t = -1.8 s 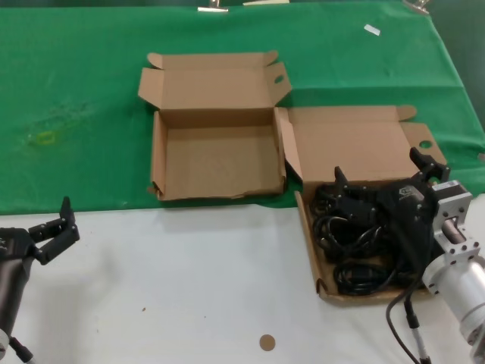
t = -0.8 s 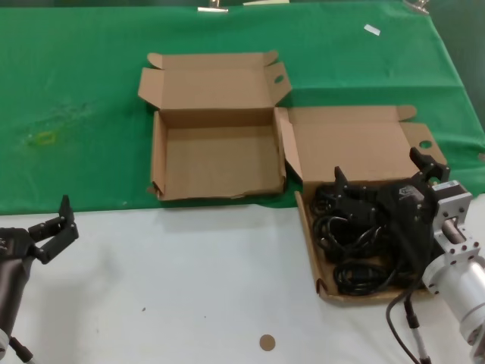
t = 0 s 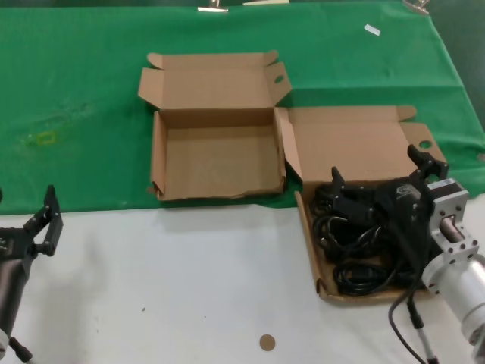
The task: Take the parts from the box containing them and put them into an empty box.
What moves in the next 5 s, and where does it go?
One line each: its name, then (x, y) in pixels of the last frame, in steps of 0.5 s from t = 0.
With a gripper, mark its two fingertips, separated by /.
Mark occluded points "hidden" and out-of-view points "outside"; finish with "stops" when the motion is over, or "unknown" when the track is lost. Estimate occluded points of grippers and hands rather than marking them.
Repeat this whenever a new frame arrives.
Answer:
black bundled power cable: (367, 228) (367, 228) (367, 228) (367, 228) (367, 228) (367, 228) (367, 226) (369, 221) (367, 204) (342, 175) (291, 154)
robot's left gripper: outside/(57, 192) (17, 190)/(40, 188) (25, 189)/(34, 188) stops
robot's right gripper: (338, 173)/(411, 151) (346, 192)/(411, 151) (364, 213)/(406, 147) (396, 239)/(409, 161) (398, 256)/(396, 181) (381, 252)/(379, 192) (375, 244)/(373, 207) (376, 235)/(375, 220) (375, 214)/(375, 203) (349, 168)/(348, 156) (284, 139)/(284, 127)

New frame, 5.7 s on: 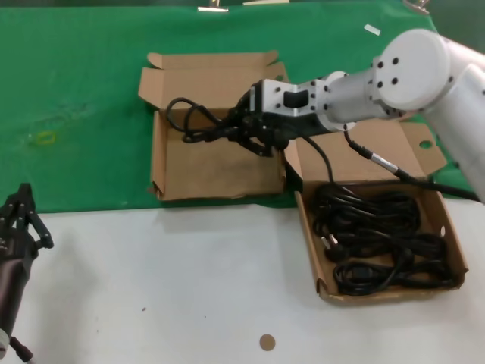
black bundled power cable: (221, 126) (217, 130) (214, 134) (211, 141) stops
robot's left gripper: (26, 188)/(32, 188) (26, 188)/(32, 188) (26, 188)/(32, 188) (26, 188)/(32, 188) (24, 189)/(34, 188) (15, 190)/(42, 189) outside/(57, 192) outside/(66, 196) outside/(69, 198) stops
robot's right gripper: (226, 133)/(226, 122) (219, 131)/(219, 120) (222, 124)/(222, 109) (223, 127)/(223, 99) (217, 145)/(221, 89) (205, 157)/(228, 92) (216, 159)/(258, 100) (251, 159)/(308, 115) (305, 166)/(372, 138) (339, 172)/(411, 153) (339, 172)/(411, 153)

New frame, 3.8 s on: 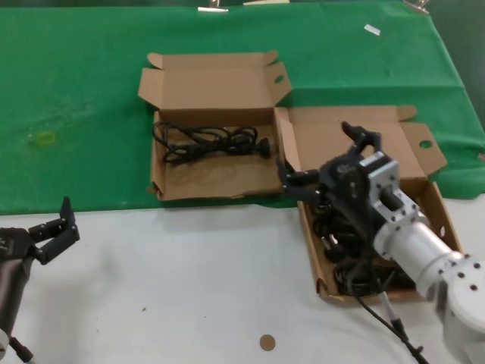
robot's right gripper: (282, 162)/(346, 127) (336, 171)/(407, 152) stops

